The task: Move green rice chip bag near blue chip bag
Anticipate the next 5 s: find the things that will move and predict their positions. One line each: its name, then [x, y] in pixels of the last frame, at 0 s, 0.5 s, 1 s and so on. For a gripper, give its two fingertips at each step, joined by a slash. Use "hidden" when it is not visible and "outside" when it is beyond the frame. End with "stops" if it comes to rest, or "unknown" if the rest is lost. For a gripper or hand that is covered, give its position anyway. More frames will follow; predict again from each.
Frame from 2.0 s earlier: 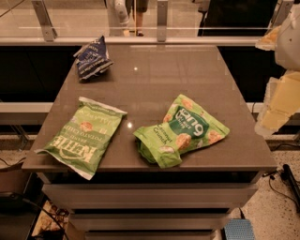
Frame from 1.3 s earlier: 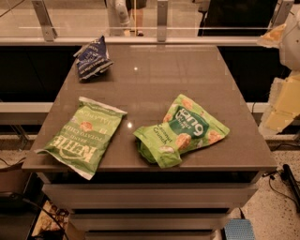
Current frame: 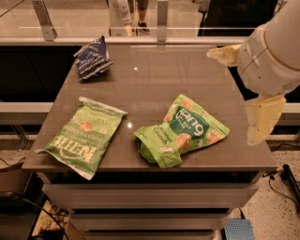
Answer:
robot gripper: [207, 54]/[250, 144] [189, 65]/[236, 143] [177, 77]/[225, 143] [173, 89]/[224, 148] [167, 99]/[224, 155] [160, 106]/[219, 162] [155, 108]/[210, 168] [151, 105]/[198, 167] [146, 108]/[187, 164] [150, 117]/[180, 157] [153, 124]/[174, 150]

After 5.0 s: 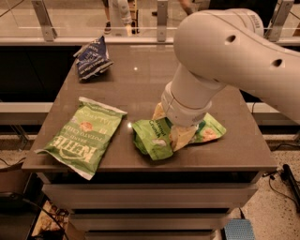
green rice chip bag: [177, 131] [177, 130] [177, 130] [178, 120] [182, 103] [183, 81] [180, 60] [174, 48] [169, 42] [168, 42] [164, 47]
robot gripper: [153, 124]/[174, 150] [154, 125]/[172, 148] [154, 125]/[172, 148] [155, 114]/[172, 137] [159, 96]/[176, 120] [160, 74]/[177, 98] [159, 53]/[174, 77] [155, 42]/[170, 63] [151, 36]/[166, 55] [152, 37]/[165, 55] [149, 41]/[162, 60]

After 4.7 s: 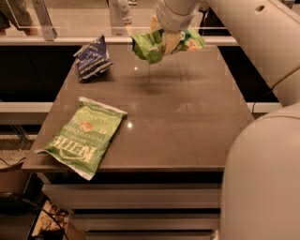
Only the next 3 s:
green rice chip bag: [167, 43] [162, 49] [158, 53] [155, 56] [151, 60] [149, 61] [148, 62]
robot gripper: [151, 37]/[165, 56] [148, 44]/[161, 61] [144, 48]/[157, 65] [140, 52]/[154, 68] [136, 55]/[151, 71] [134, 55]/[150, 72] [132, 55]/[149, 73]

